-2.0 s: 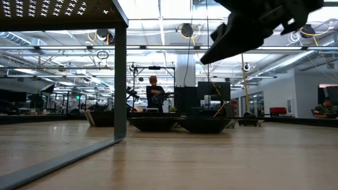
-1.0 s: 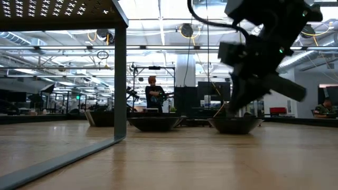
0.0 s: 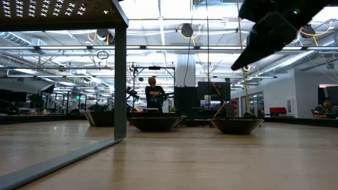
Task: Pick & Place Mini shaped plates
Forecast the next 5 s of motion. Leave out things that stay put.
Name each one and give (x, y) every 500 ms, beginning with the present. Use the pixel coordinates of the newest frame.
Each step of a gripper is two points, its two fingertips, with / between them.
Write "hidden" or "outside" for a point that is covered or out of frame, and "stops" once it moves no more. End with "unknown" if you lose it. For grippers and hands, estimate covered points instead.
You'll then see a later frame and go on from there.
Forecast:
black mini plate: (236, 126) (236, 126) (236, 126) (236, 126) (242, 123) (225, 92) (193, 43) (183, 34) (182, 34) (175, 22) (144, 0)
robot's left gripper: outside (134, 2)/outside (134, 5)/outside (133, 7)/outside (133, 7)/outside outside (159, 32)/(168, 21) (166, 40)/(178, 33) (171, 37)/(174, 35) (173, 22)/(173, 22) outside
robot's right gripper: (235, 66)/(235, 66) (242, 65)/(241, 67) (253, 100)/(253, 104) (254, 120)/(256, 124) (251, 119)/(251, 119) (211, 67)/(211, 67) (204, 36)/(204, 36) (194, 30)/(194, 30) (194, 30)/(194, 30) (193, 22)/(196, 24) (199, 10)/(201, 13)

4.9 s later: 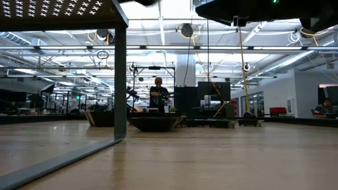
robot's left gripper: outside outside outside outside outside outside outside (141, 17)/(144, 15) (155, 47)/(158, 44) (154, 38)/(162, 32) (154, 39)/(162, 32)
robot's right gripper: (197, 12)/(199, 14) (200, 11)/(202, 14) (198, 13)/(202, 15) (198, 12)/(202, 15) (198, 12)/(202, 15) (198, 8)/(201, 14) (199, 22)/(201, 27) (197, 42)/(203, 46) (191, 75)/(192, 75) (182, 113)/(180, 106) (184, 124)/(181, 117)

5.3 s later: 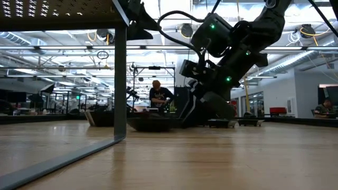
black mini plate: (166, 122) (171, 117) (168, 92) (177, 56) (178, 47) (169, 64) hidden hidden hidden hidden hidden
robot's left gripper: (155, 38)/(162, 31) (155, 38)/(162, 30) (155, 38)/(162, 31) (156, 38)/(162, 30) (156, 38)/(163, 29) (159, 39)/(162, 29) (162, 30)/(156, 18) outside outside outside outside
robot's right gripper: (188, 126)/(186, 122) (184, 121)/(184, 121) (175, 85)/(175, 85) (189, 49)/(189, 49) (194, 43)/(194, 43) (187, 59)/(187, 59) outside outside outside stops

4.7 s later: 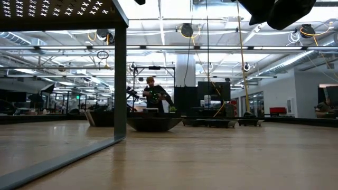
robot's left gripper: outside outside outside outside outside outside outside outside outside outside (96, 15)/(92, 10)
robot's right gripper: outside outside outside outside outside outside outside/(169, 4) outside/(169, 5) (171, 1)/(169, 10) (165, 40)/(168, 44) (170, 105)/(174, 106)

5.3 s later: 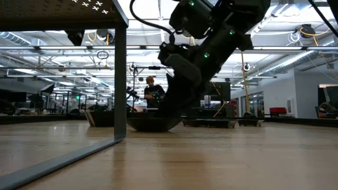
black mini plate: (154, 124) (155, 124) (156, 122) (152, 94) (147, 60) (143, 25) (138, 16) (137, 15) (134, 9) hidden hidden
robot's left gripper: (105, 25)/(103, 21) (105, 27)/(103, 22) (105, 26)/(103, 22) (105, 26)/(103, 22) (110, 25)/(109, 20) (126, 38)/(129, 24) (131, 32)/(137, 17) (133, 23)/(134, 20) (130, 14)/(130, 14) (120, 5)/(120, 5) outside
robot's right gripper: (166, 116)/(170, 116) (163, 119)/(166, 119) (165, 120)/(166, 120) (165, 120)/(165, 120) (154, 60)/(154, 60) (154, 16)/(154, 16) (150, 8)/(150, 8) (150, 9)/(150, 9) (153, 8)/(155, 8) outside (149, 2)/(154, 3)

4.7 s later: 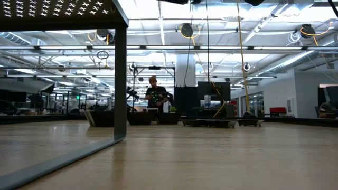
robot's left gripper: outside outside outside outside outside outside outside (108, 10)/outside (98, 14)/(92, 4) (94, 37)/(92, 29) (95, 35)/(93, 28)
robot's right gripper: outside (149, 3)/(153, 4) (149, 3)/(153, 4) (149, 3)/(153, 4) (149, 3)/(153, 4) outside outside (180, 32)/(184, 33) (222, 47)/(225, 49) (244, 90)/(247, 89) (244, 106)/(247, 105)

